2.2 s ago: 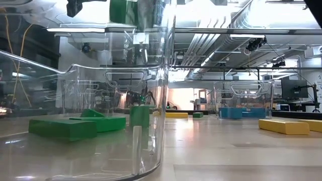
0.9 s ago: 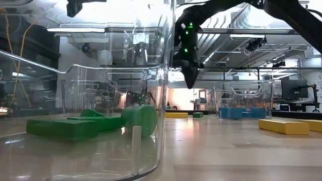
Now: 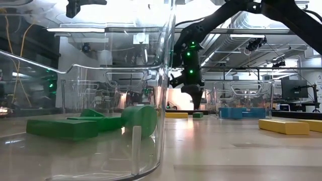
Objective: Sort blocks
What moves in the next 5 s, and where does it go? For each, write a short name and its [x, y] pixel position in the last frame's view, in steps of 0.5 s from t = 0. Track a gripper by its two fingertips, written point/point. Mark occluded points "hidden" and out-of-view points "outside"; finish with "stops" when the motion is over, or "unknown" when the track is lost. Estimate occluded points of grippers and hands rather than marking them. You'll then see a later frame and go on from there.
long green block: [198, 115] [196, 115] [195, 119] [189, 120] [184, 121] [184, 121] [184, 121] [180, 121] [174, 121] [172, 107] [166, 71]
green cylinder: [139, 121] [139, 121] [139, 121] [128, 121] [120, 120] [124, 120] stops
clear plastic bin: [85, 89] [85, 89] [85, 89] [81, 87] [78, 85] stops
robot's right gripper: [196, 110]/[196, 110] [197, 116]/[197, 116] [195, 120]/[195, 120] [179, 124]/[179, 124] [191, 103]/[191, 103] [194, 89]/[194, 89] [193, 105]/[181, 105] [202, 123]/[185, 121] [184, 112]/[168, 110] [195, 131]/[181, 128] [196, 107]/[192, 106]

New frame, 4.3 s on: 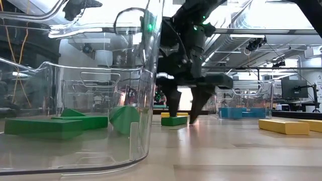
long green block: [174, 121] [168, 85] [162, 50] [113, 88] [74, 118] stops
robot's right gripper: [190, 125]/[172, 122] [199, 125]/[193, 124] [167, 56]/[165, 59] [122, 13]/[118, 19] [116, 12]/[115, 19] [172, 29]/[172, 33] [208, 36]/[208, 38] [212, 45]/[216, 50] [207, 46]/[211, 52] stops

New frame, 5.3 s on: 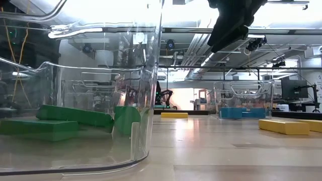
chunky yellow block: hidden [65, 24] [95, 51] [99, 101] [100, 111] stops
small yellow block: hidden hidden hidden hidden hidden hidden hidden hidden hidden [96, 63] [105, 113]
robot's left gripper: outside [63, 16]/[66, 11] [94, 49]/[99, 47] [90, 42]/[95, 29] outside outside outside outside outside [95, 56]/[98, 55] [99, 54]/[107, 45]
robot's right gripper: [209, 46]/[212, 52] outside/[215, 6] outside/[194, 6] outside/[193, 8] [191, 0]/[197, 15] [187, 9]/[194, 22] stops

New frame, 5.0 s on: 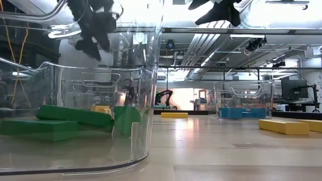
long green block: [74, 118] [74, 118] [74, 118] [79, 120] [85, 123] [92, 126] [98, 126] [105, 126] stops
green cylinder: [127, 120] [127, 120] [127, 120] [129, 120] [132, 120] [135, 120] [142, 120] [149, 120] stops
clear plastic bin: [78, 85] [78, 85] [78, 85] [78, 85] [79, 85] [80, 84] [84, 84] [88, 84] stops
long yellow block: hidden hidden hidden hidden hidden [2, 124] [11, 123] [21, 123] stops
robot's left gripper: [99, 54]/[107, 45] outside outside outside outside outside [51, 86]/[51, 86] [59, 47]/[59, 47] [60, 63]/[60, 63] [73, 48]/[66, 44] [94, 36]/[63, 31]
robot's right gripper: [188, 10]/[195, 23] [191, 14]/[197, 27] [191, 20]/[198, 31] [192, 19]/[198, 31] [195, 24]/[202, 35] [195, 24]/[202, 35] [190, 15]/[196, 27] [186, 8]/[193, 22] outside/[197, 10] [188, 5]/[196, 25] outside/[199, 19]

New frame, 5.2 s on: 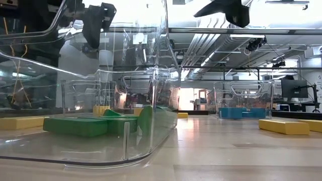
long yellow block: [23, 123] [23, 123] [23, 123] [23, 123] [23, 123] [21, 123] [13, 123] [84, 65] [92, 81] [101, 97] [108, 110]
robot's left gripper: [93, 33]/[61, 29] [93, 35]/[61, 31] [88, 44]/[52, 42] [90, 39]/[62, 41] [56, 74]/[20, 80] [36, 106]/outside [15, 119]/outside [78, 59]/[73, 59] [100, 76]/[102, 76] [107, 70]/[114, 69] [125, 30]/[130, 14]
robot's right gripper: outside/[193, 16] outside/[193, 12] outside/[192, 14] outside/[191, 15] outside/[192, 18] outside/[192, 18] outside/[192, 18] outside/[191, 17] outside/[188, 16] outside/[184, 12] [260, 36]/[275, 54]

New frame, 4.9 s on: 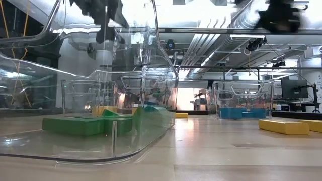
long yellow block: [284, 127] [284, 127] [284, 127] [237, 92] [150, 58] [105, 78] [94, 113] stops
long yellow block: [312, 126] [312, 126] [312, 126] [312, 126] [312, 126] [312, 126] [312, 126] [312, 126] [312, 126] [306, 123] [277, 110]
robot's left gripper: [124, 36]/[129, 22] [130, 19]/[136, 1] [128, 21]/[134, 3] outside outside outside outside outside outside outside outside
robot's right gripper: [231, 10]/[241, 34] [257, 104]/[283, 112] [265, 125]/[291, 127] [246, 109]/[259, 111] [127, 39]/[133, 46] [87, 51]/[94, 60] [118, 39]/[131, 48] [208, 64]/[207, 66] [296, 84]/outside [293, 127]/outside [261, 114]/[271, 116]

